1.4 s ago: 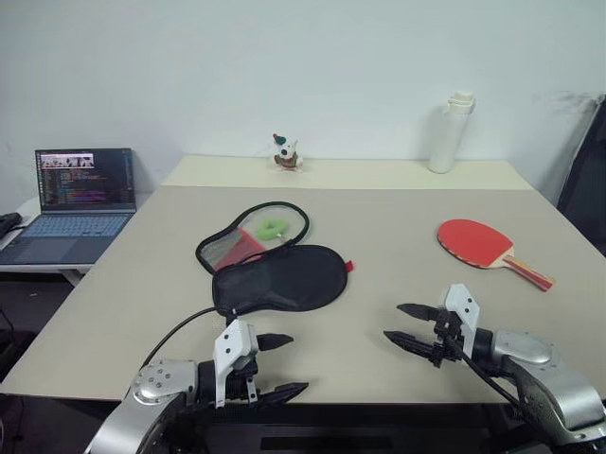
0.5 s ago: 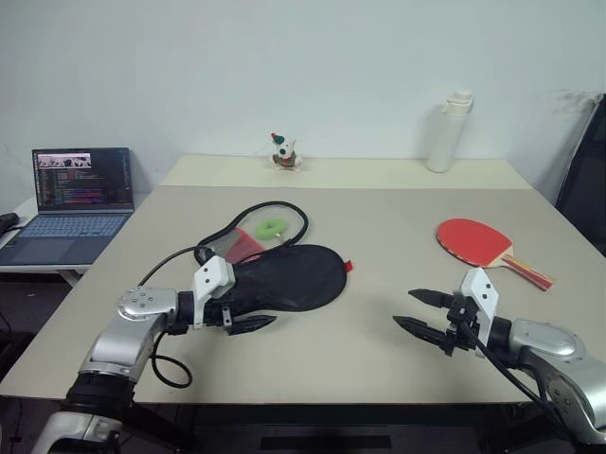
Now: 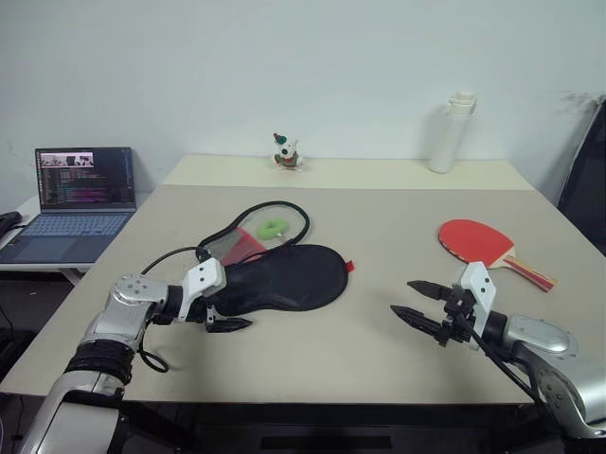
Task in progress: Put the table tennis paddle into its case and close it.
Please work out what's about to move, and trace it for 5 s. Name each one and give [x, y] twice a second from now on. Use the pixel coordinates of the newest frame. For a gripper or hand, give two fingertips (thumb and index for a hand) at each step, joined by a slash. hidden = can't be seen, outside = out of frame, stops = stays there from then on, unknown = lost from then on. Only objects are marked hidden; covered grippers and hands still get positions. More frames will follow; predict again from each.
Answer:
black and red paddle case: [273, 260] [299, 259] [326, 257] [337, 258] [336, 258] [334, 259] [331, 256] [333, 264] [343, 279] [351, 278] [354, 274]
green ring zipper pull: [272, 229] [285, 231] [299, 233] [308, 233] [305, 233] [302, 233] [298, 233] [298, 234] [305, 239] [310, 242] [312, 242]
left gripper: [244, 291]/[253, 323] [289, 295]/[296, 315] [334, 299]/[339, 308] [338, 297]/[344, 305] [299, 282]/[310, 295] [259, 266]/[276, 286] [265, 265]/[280, 287] [269, 269]/[284, 291] [273, 276]/[287, 299] [274, 281]/[288, 305] [277, 281]/[291, 306]
right gripper: [407, 283]/[390, 306] [414, 281]/[396, 304] [421, 280]/[401, 301] [415, 284]/[394, 302] [389, 293]/[367, 305] [364, 302]/[339, 308] [339, 296]/[324, 302] [341, 302]/[336, 306] [373, 316]/[370, 320] [395, 311]/[392, 315] [413, 297]/[405, 302]

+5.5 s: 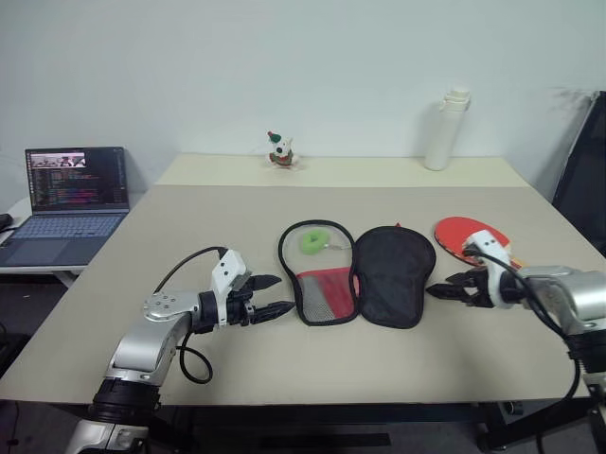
black and red paddle case: [357, 274] [352, 274] [353, 273] [353, 273] [349, 273] [346, 273] [345, 273] [342, 273] [344, 272] [344, 275] [342, 279]
red table tennis paddle: [483, 248] [477, 245] [477, 244] [478, 245] [471, 242] [449, 235] [442, 233] [447, 230] [449, 230] [454, 244] [459, 261]
green ring zipper pull: [314, 242] [309, 242] [309, 242] [310, 242] [307, 243] stops
white handheld controller: hidden hidden [81, 339] [103, 351] [43, 355] [8, 361] [15, 330] [13, 323] hidden hidden hidden
left gripper: [282, 279]/[295, 304] [308, 269]/[321, 295] [311, 267]/[323, 295] [299, 268]/[311, 296] [298, 267]/[309, 295] [303, 267]/[313, 295] [305, 265]/[315, 294] [306, 265]/[316, 294] [309, 270]/[318, 299] [313, 271]/[322, 300] [317, 270]/[327, 300]
right gripper: [445, 279]/[425, 289] [512, 243]/[492, 267] [519, 239]/[503, 269] [524, 247]/[515, 277] [518, 246]/[499, 277] [500, 246]/[477, 277] [482, 241]/[462, 268] [475, 241]/[465, 264] [478, 243]/[471, 266] [480, 253]/[469, 276] [480, 265]/[466, 289]
hand on the left: outside outside [101, 310]/[128, 344] [138, 324]/[163, 353] [74, 331]/[104, 359] [31, 368]/[27, 409] [31, 318]/[51, 348] [18, 305]/[47, 336] outside outside outside

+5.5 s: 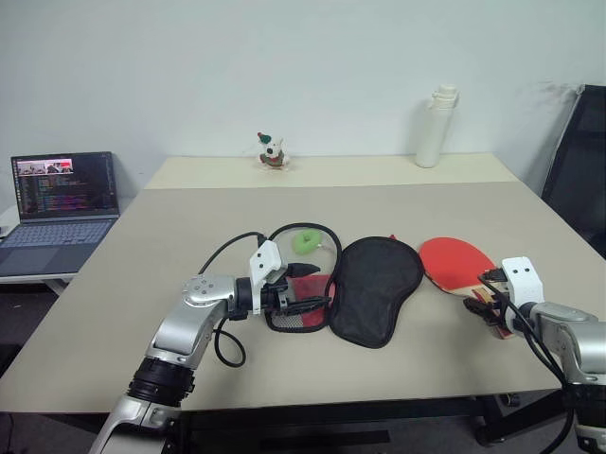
black and red paddle case: [341, 284] [341, 284] [341, 284] [339, 284] [339, 275] stops
red table tennis paddle: [464, 277] [464, 277] [464, 277] [461, 277] [461, 277] [461, 277] [464, 278] [460, 277] [459, 276] [436, 266] [400, 250]
left gripper: [321, 269]/[332, 299] [317, 270]/[329, 301] [302, 259]/[314, 286] [301, 256]/[314, 284] [302, 257]/[316, 285] [305, 257]/[318, 285] [311, 259]/[322, 288] [317, 262]/[328, 291] [320, 263]/[330, 292] [317, 264]/[327, 293] [312, 265]/[323, 294]
right gripper: [481, 276]/[463, 301] [490, 266]/[464, 289] [400, 286]/[395, 289] [392, 285]/[389, 288] [401, 267]/[399, 271] [407, 251]/[404, 255] [450, 241]/[433, 257] [477, 255]/[453, 280] [480, 270]/[460, 294] [455, 271]/[440, 288] [414, 265]/[401, 275]

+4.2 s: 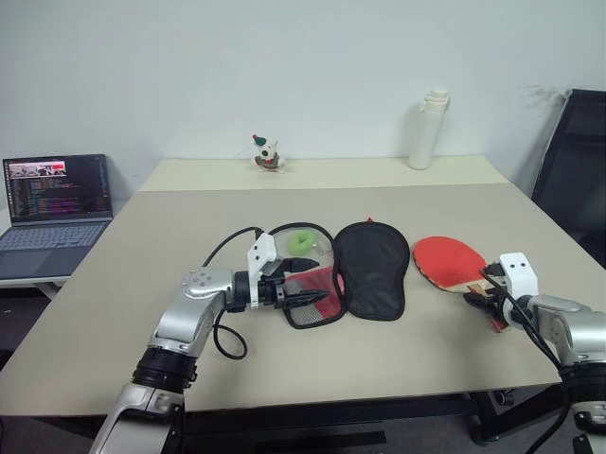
black and red paddle case: [336, 272] [338, 272] [339, 272] [338, 272] [338, 272] [338, 272] [344, 271] [360, 267] [377, 263] [379, 265] [379, 268]
red table tennis paddle: [458, 275] [422, 259] [385, 244] [371, 246] [373, 253] [373, 256] [376, 257] [381, 257] [386, 258] [379, 257] [378, 258]
green ring zipper pull: [301, 243] [303, 242] [306, 241] [304, 241] [304, 241] [304, 241] [306, 241] [310, 241] [314, 241] [308, 241] [308, 241]
left gripper: [320, 263]/[329, 293] [315, 264]/[325, 294] [310, 265]/[321, 294] [307, 266]/[319, 294] [303, 266]/[315, 294] [284, 264]/[295, 286] [275, 255]/[285, 267] [313, 238]/[319, 246] [350, 221]/[353, 225] [359, 218]/[361, 221] [315, 223]/[317, 225]
right gripper: [480, 275]/[464, 296] [439, 269]/[425, 283] [397, 262]/[385, 269] [383, 267]/[369, 273] [387, 269]/[367, 274] [388, 260]/[362, 270] [398, 250]/[372, 269] [428, 243]/[404, 266] [459, 236]/[435, 264] [465, 235]/[439, 261] [453, 249]/[427, 268]

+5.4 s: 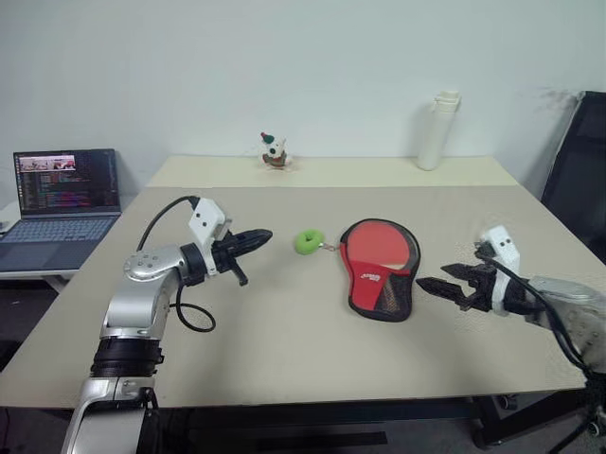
black and red paddle case: [380, 269] [376, 268] [371, 268] [360, 289] [349, 310] [340, 327] stops
red table tennis paddle: [379, 258] [376, 258] [370, 257] [359, 277] [347, 296] [338, 312] stops
green ring zipper pull: [309, 241] [304, 242] [300, 242] [293, 250] [286, 258] [280, 265] stops
left gripper: [271, 232]/[273, 235] [280, 228]/[282, 231] [283, 229]/[284, 232] [281, 259]/[282, 262] [279, 289]/[281, 293] [277, 313]/[279, 317] [276, 297]/[278, 301] [274, 280]/[276, 284] [254, 254]/[269, 265] [252, 243]/[277, 258] [268, 251]/[288, 265]
right gripper: [440, 268]/[416, 281] [428, 270]/[402, 274] [390, 270]/[385, 275] [379, 292]/[374, 297] [369, 314]/[363, 319] [360, 331]/[354, 337] [366, 311]/[355, 321] [372, 291]/[356, 306] [350, 283]/[333, 300] [336, 279]/[315, 298] [336, 278]/[310, 298]

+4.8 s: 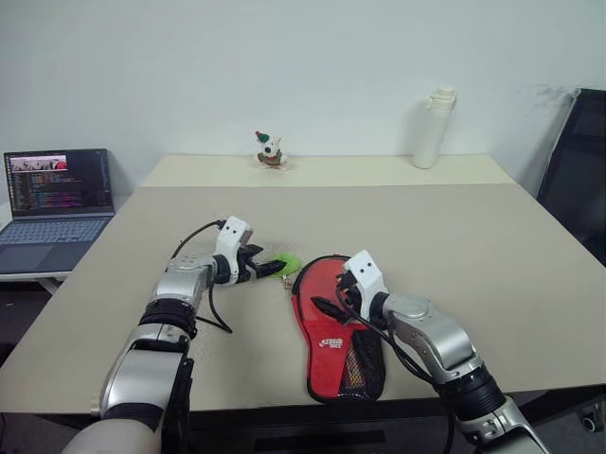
green ring zipper pull: [282, 264] [276, 262] [281, 259] [294, 245] [328, 242] [367, 254] [381, 268] stops
left gripper: [264, 248]/[287, 263] [275, 256]/[289, 269] [281, 256]/[289, 263] [295, 243]/[300, 249] [327, 240]/[331, 246] [364, 251]/[368, 257] [393, 244]/[410, 261] [367, 214]/[387, 238] [340, 236]/[350, 262] [346, 275]/[352, 303] [348, 286]/[355, 314]
right gripper: [336, 277]/[311, 298] [335, 278]/[310, 298] [335, 281]/[313, 300] [336, 288]/[314, 305] [336, 302]/[313, 319] [336, 308]/[313, 325] [333, 308]/[312, 326] [348, 296]/[325, 319] [389, 269]/[365, 297] [397, 258]/[377, 290] [392, 256]/[378, 291]

